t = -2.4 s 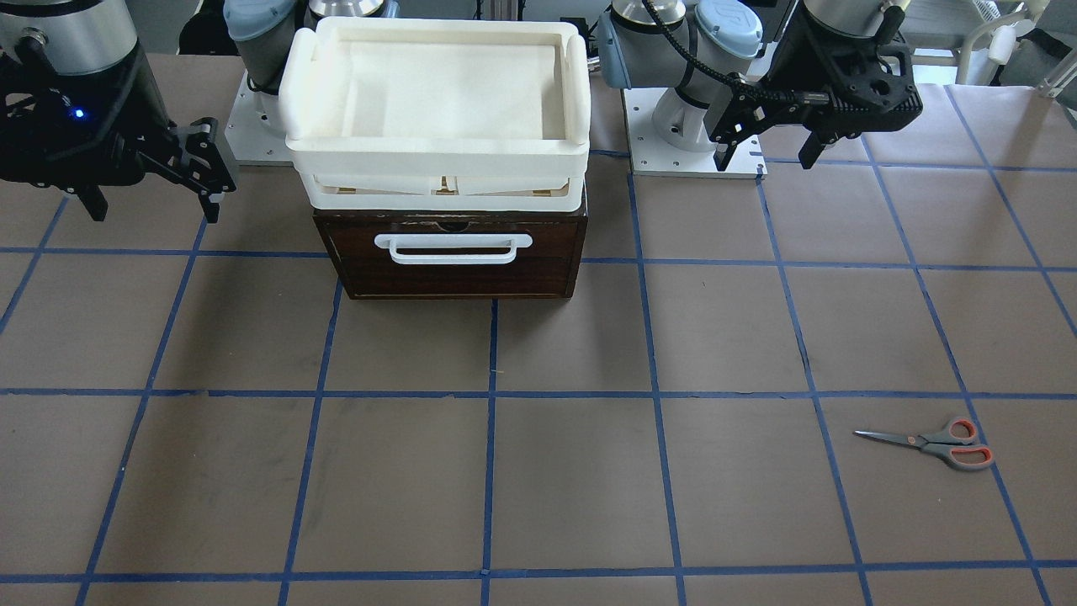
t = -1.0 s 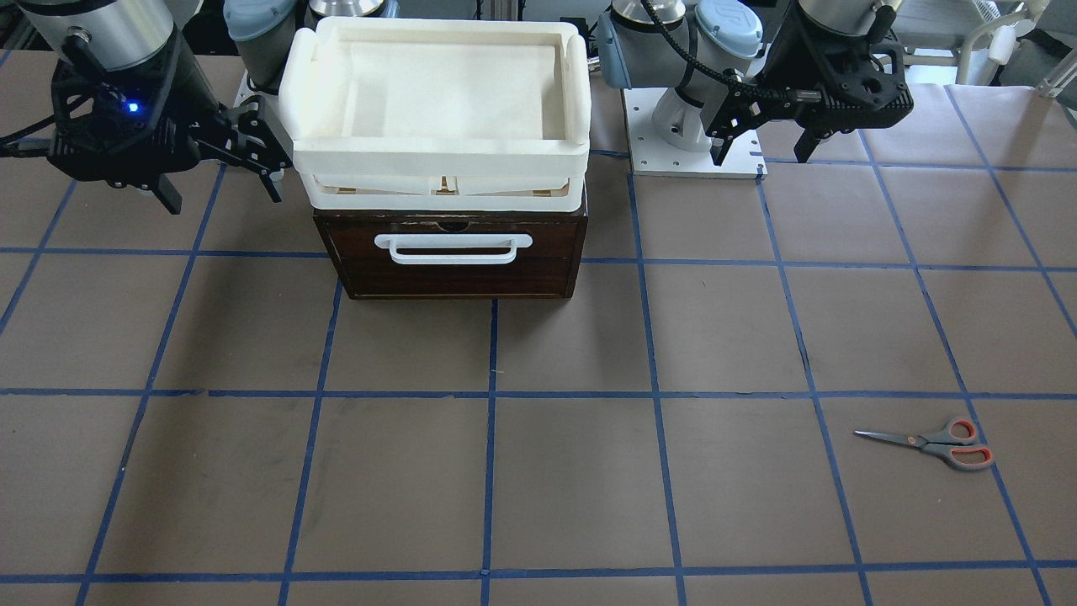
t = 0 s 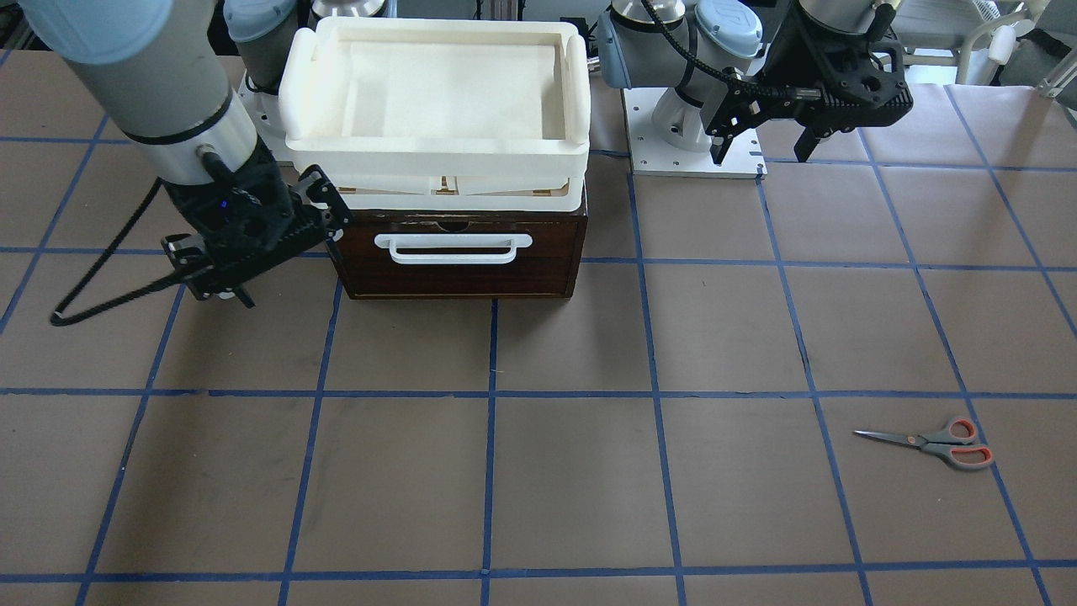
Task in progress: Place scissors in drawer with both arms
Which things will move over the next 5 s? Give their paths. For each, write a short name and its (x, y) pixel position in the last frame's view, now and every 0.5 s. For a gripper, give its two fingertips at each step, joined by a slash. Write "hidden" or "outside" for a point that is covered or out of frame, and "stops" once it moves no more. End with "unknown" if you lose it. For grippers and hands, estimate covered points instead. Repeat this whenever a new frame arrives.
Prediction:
robot's right gripper: (329, 254)/(248, 295) (386, 279)/(327, 335) (394, 286)/(333, 337) (426, 285)/(375, 338) (444, 278)/(419, 339) (434, 273)/(428, 337) (437, 262)/(440, 326) (443, 265)/(447, 328) (450, 255)/(452, 319) stops

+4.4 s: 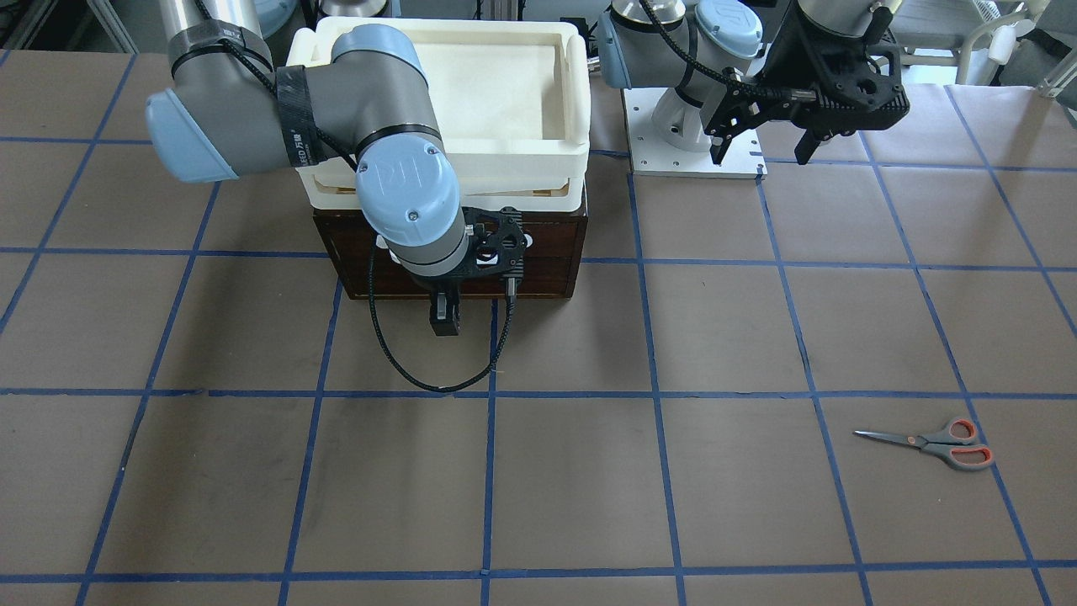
wooden drawer with white handle: (451, 205) (451, 206) (451, 207) (451, 210) (451, 216) (451, 222) (450, 228) (449, 234) (449, 242) (448, 250) (448, 256)
robot's left gripper: (794, 161)/(717, 161) (794, 161)/(717, 161) (792, 162)/(715, 162) (792, 163)/(715, 163) (790, 164)/(714, 164) (790, 164)/(714, 163) (788, 165)/(711, 165) (788, 165)/(711, 164) (790, 167)/(713, 166) (833, 214)/(754, 199) (878, 325)/(807, 293)
robot's right gripper: (451, 252)/(451, 316) (451, 256)/(451, 319) (451, 260)/(451, 323) (451, 264)/(451, 327) (450, 272)/(449, 335) (450, 286)/(450, 350) (448, 293)/(448, 357) (448, 299)/(448, 363) (451, 312)/(451, 377) (446, 321)/(447, 387) (439, 328)/(439, 395)

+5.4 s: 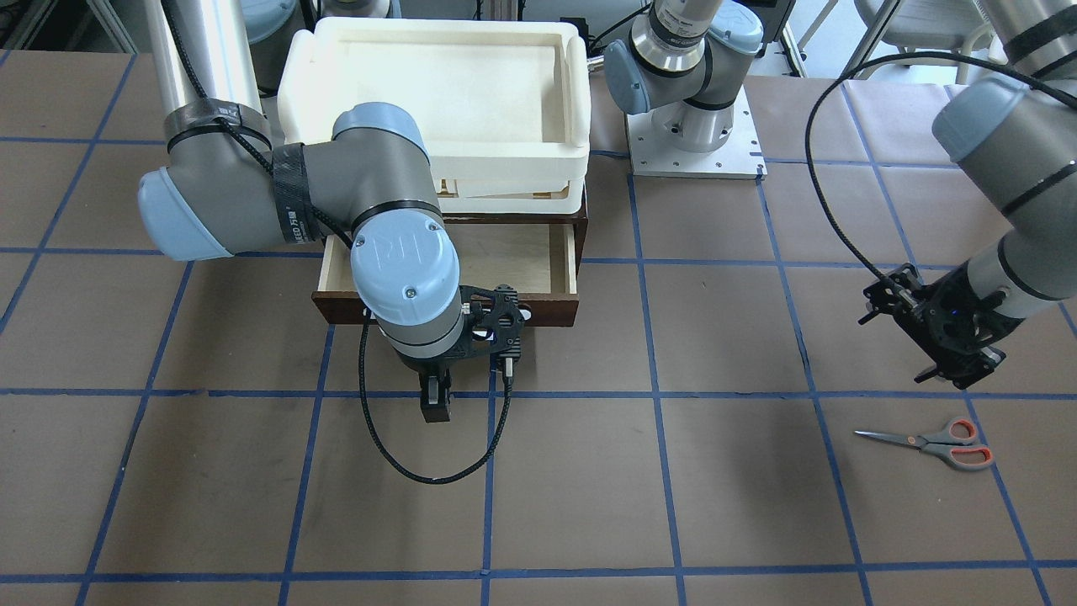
scissors with orange and grey handles: (934, 443) (934, 443) (934, 443) (934, 443) (935, 441) (936, 439) (940, 437) (954, 435) (930, 400) (886, 356) (767, 323)
wooden drawer with white handle: (448, 261) (447, 267) (447, 270) (446, 274) (445, 278) (445, 283) (444, 287) (444, 290) (443, 294) stops
robot's left gripper: (914, 375)/(862, 323) (948, 426)/(917, 367) (943, 459)/(924, 401) (930, 464)/(923, 409) (935, 461)/(926, 410) (934, 459)/(925, 416) (933, 452)/(928, 427) (947, 448)/(941, 427) (952, 420)/(945, 397) (888, 370)/(877, 345) (750, 334)/(740, 309)
robot's right gripper: (439, 334)/(440, 401) (440, 342)/(441, 408) (440, 346)/(441, 413) (437, 351)/(437, 419) (433, 358)/(434, 426) (433, 363)/(434, 431) (433, 368)/(435, 437) (432, 373)/(435, 441) (433, 380)/(437, 449) (431, 384)/(436, 453) (428, 389)/(433, 459)

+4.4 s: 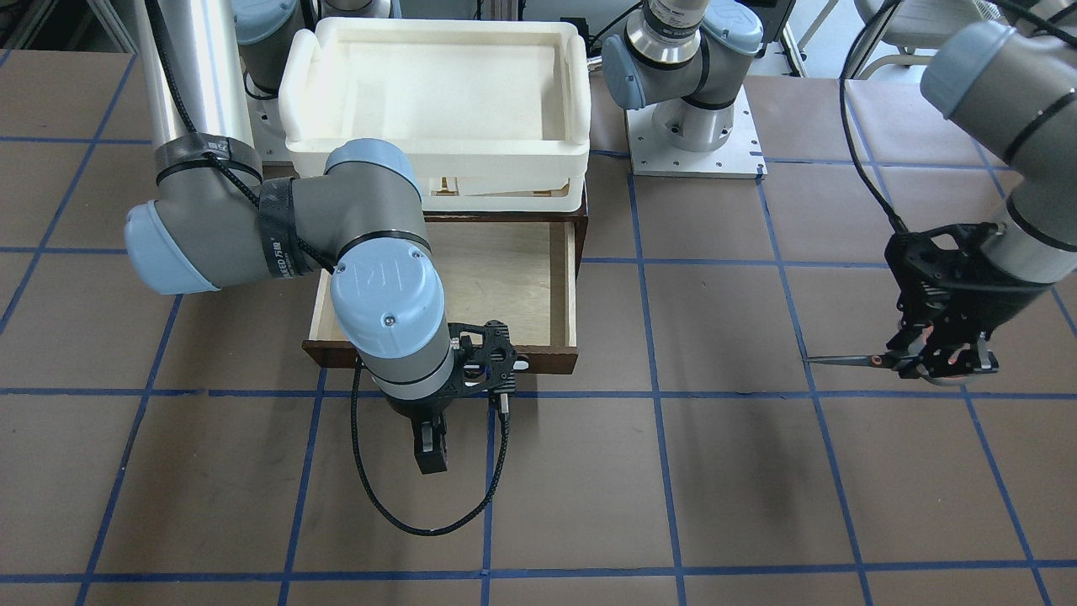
scissors with orange and grey handles: (899, 360) (780, 326) (667, 294) (639, 278) (619, 278) (570, 282) (512, 285) (474, 289) (457, 288) (453, 290) (453, 296)
robot's left gripper: (900, 376)/(889, 351) (766, 338)/(756, 313) (663, 309)/(655, 284) (631, 290)/(624, 266) (626, 292)/(619, 267) (575, 294)/(570, 270) (499, 300)/(495, 276) (470, 304)/(468, 280) (451, 296)/(452, 273) (449, 303)/(449, 282) (449, 308)/(449, 262)
robot's right gripper: (431, 383)/(436, 453) (429, 388)/(434, 458) (425, 395)/(428, 465) (419, 401)/(423, 473) (373, 399)/(367, 477) (285, 314)/(253, 394) (278, 208)/(212, 272) (290, 178)/(207, 225) (279, 170)/(187, 210) (228, 163)/(126, 196) (223, 161)/(118, 186)

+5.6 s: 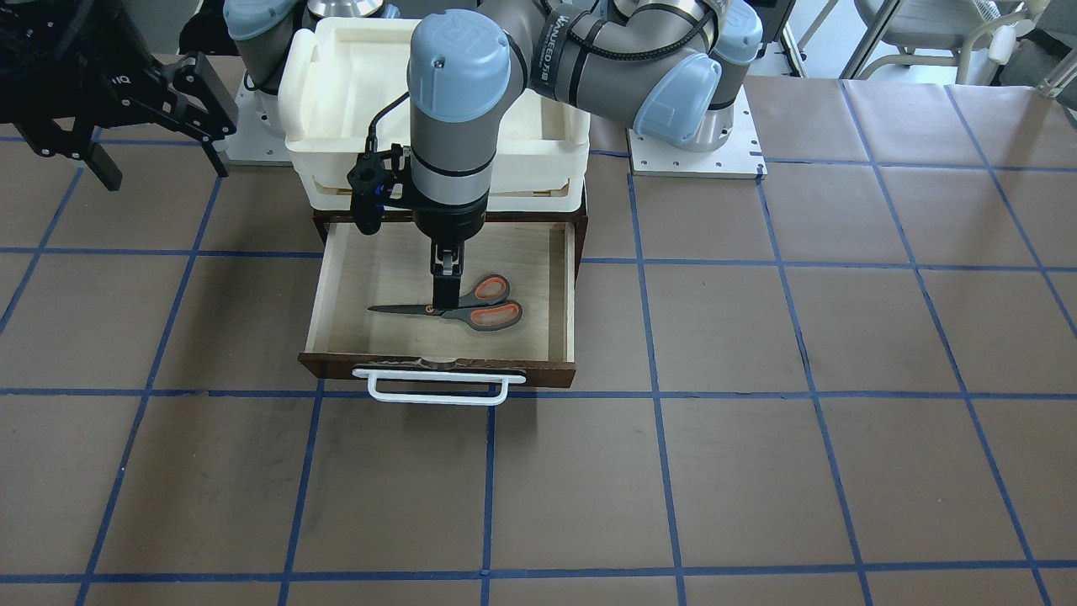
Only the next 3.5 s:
robot's left gripper: (443, 305)/(444, 246) (466, 303)/(451, 240) (602, 311)/(534, 264) (732, 263)/(641, 243) (764, 237)/(677, 233) (762, 231)/(677, 228) (766, 223)/(680, 220) (769, 221)/(683, 218)
robot's right gripper: (223, 171)/(120, 183) (203, 176)/(100, 175) (209, 175)/(108, 173) (213, 179)/(114, 173) (240, 181)/(141, 179) (243, 187)/(144, 186) (247, 189)/(149, 188) (251, 192)/(155, 191)

